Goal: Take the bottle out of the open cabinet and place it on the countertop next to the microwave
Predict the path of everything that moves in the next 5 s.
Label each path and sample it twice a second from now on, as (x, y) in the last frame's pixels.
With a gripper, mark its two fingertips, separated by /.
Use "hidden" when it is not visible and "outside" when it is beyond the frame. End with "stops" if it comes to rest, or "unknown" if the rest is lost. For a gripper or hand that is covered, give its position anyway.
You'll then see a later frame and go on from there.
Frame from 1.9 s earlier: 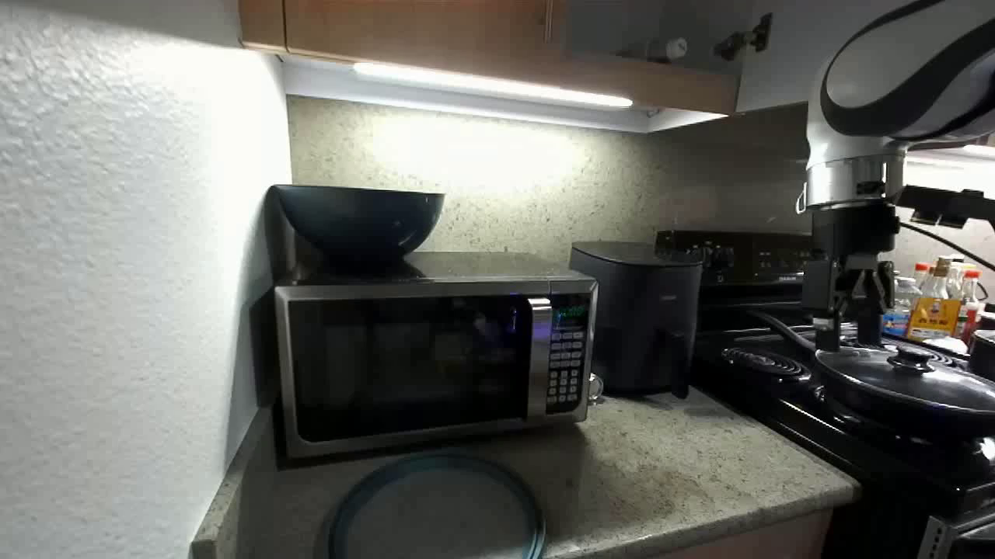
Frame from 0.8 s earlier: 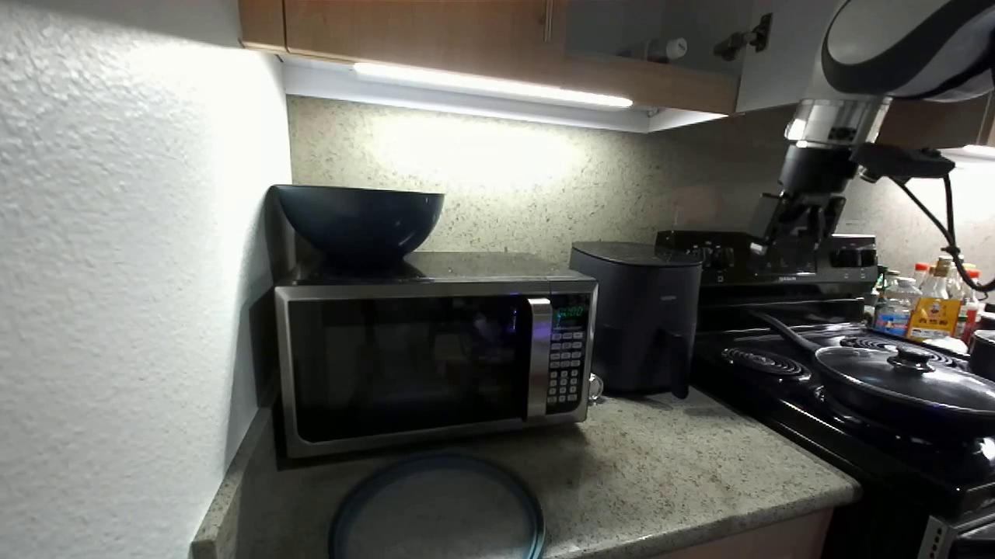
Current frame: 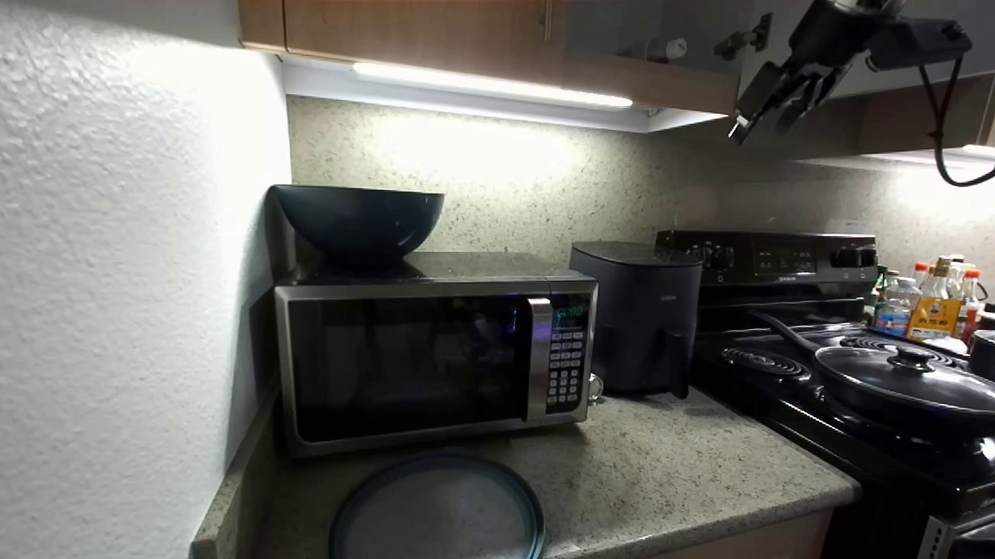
gripper: (778, 133)/(737, 142) (766, 103)/(725, 112) (751, 6)/(708, 19) outside/(702, 12) (716, 15)/(676, 24) (691, 22)/(655, 31) (676, 32)/(640, 36) (662, 42)/(628, 45) (665, 32)/(634, 37) (684, 25)/(647, 33) (695, 40)/(659, 50)

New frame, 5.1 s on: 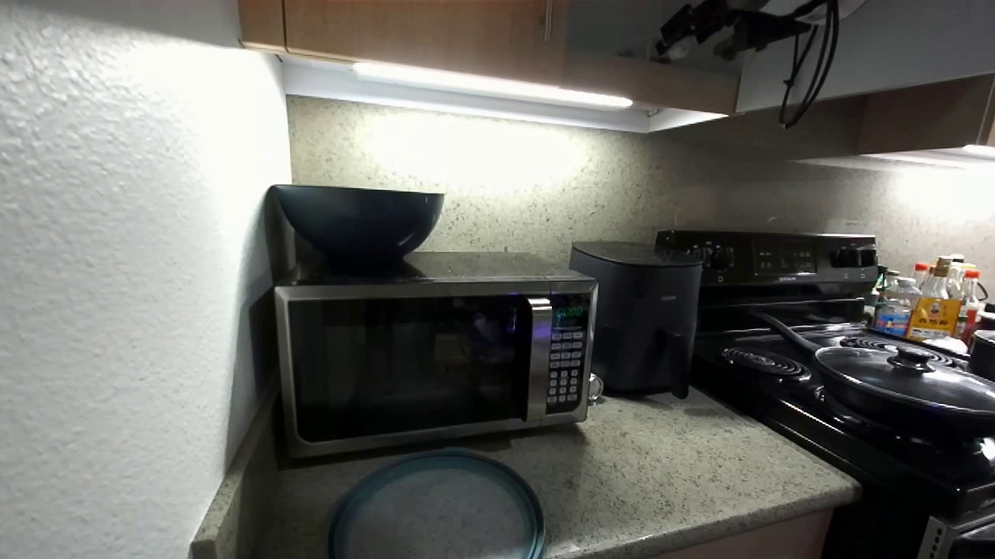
clear plastic bottle with white cap and brown contents: (647, 53) (647, 53) (647, 53) (647, 53) (647, 53) (647, 53) (647, 53) (646, 52) (643, 51) (639, 43) (642, 14)
gripper: (697, 41)/(660, 50) (681, 39)/(649, 46) (657, 31)/(643, 33) (650, 25)/(649, 25) (657, 28)/(644, 29) (677, 39)/(647, 44) (673, 48)/(639, 50) (667, 60)/(639, 61) (658, 63)/(644, 63) (661, 50)/(648, 52) outside

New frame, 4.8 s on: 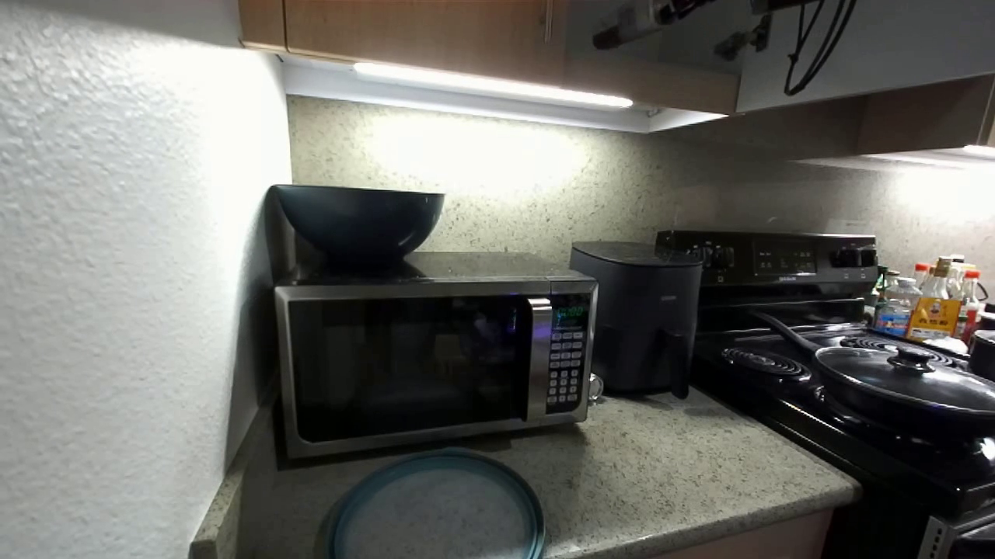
clear plastic bottle with white cap and brown contents: (634, 22) (653, 3) (660, 11) (662, 81) (648, 274) (631, 410) stops
gripper: (678, 15)/(664, 17) outside outside outside outside outside (737, 32)/(713, 19) (726, 122)/(689, 106) (726, 169)/(689, 159) (724, 187)/(686, 178) (705, 251)/(666, 249)

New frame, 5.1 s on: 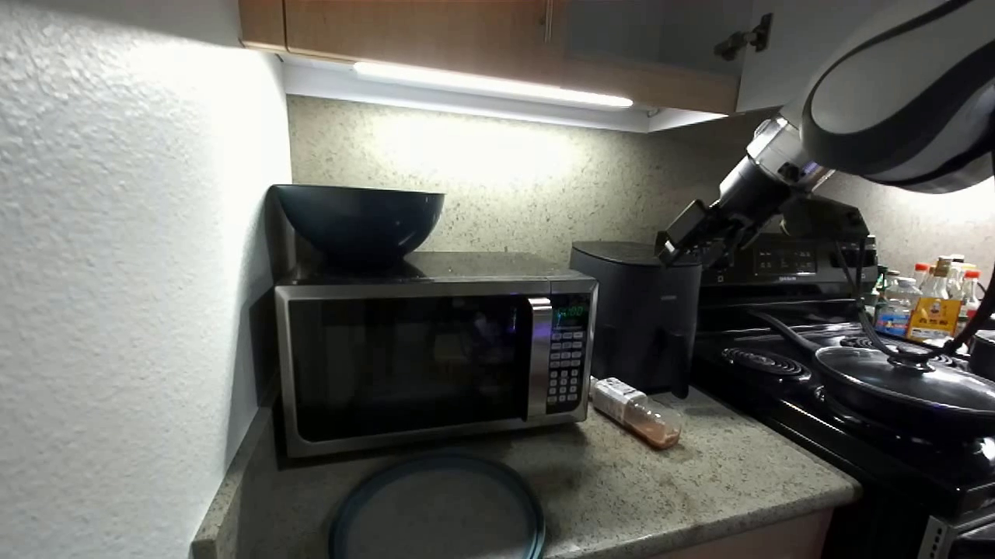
gripper: (701, 266)/(663, 265) (701, 274)/(662, 274) (698, 317)/(658, 318) (683, 351)/(643, 350) (680, 355)/(640, 353) (663, 368)/(626, 369) (662, 398)/(628, 400) (656, 400)/(624, 402) (635, 387)/(607, 393) (643, 401)/(616, 410) (641, 414)/(623, 421)

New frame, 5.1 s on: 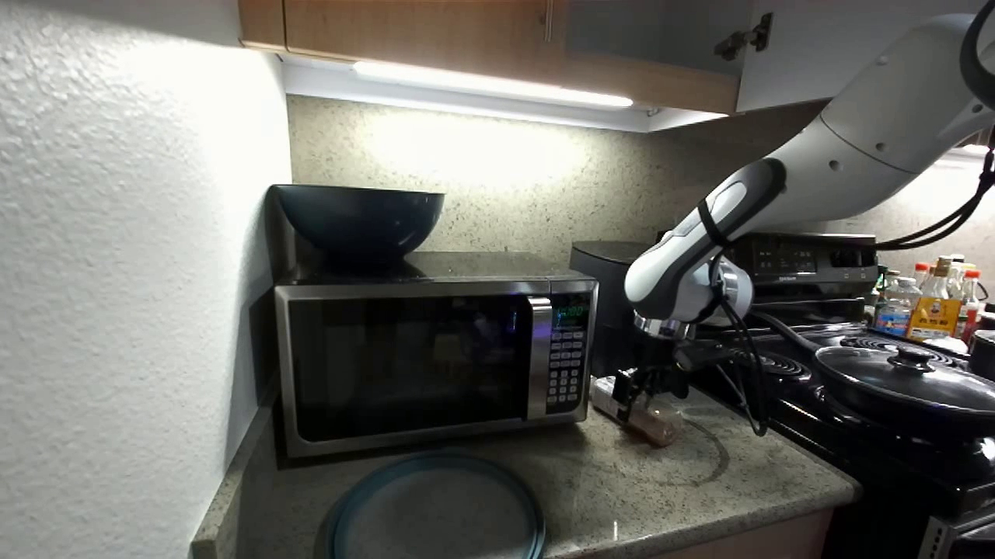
clear plastic bottle with white cap and brown contents: (628, 408) (631, 392) (631, 386) (631, 379) (630, 371) (618, 343) (617, 357) (618, 366) stops
gripper: (640, 414)/(622, 420) (636, 399)/(617, 402) (661, 400)/(639, 401) (646, 377)/(623, 377) (638, 383)/(614, 382) (627, 359)/(603, 358) (627, 343)/(598, 344) (638, 349)/(596, 349) (654, 367)/(611, 365) (673, 379)/(629, 380) (698, 415)/(655, 423)

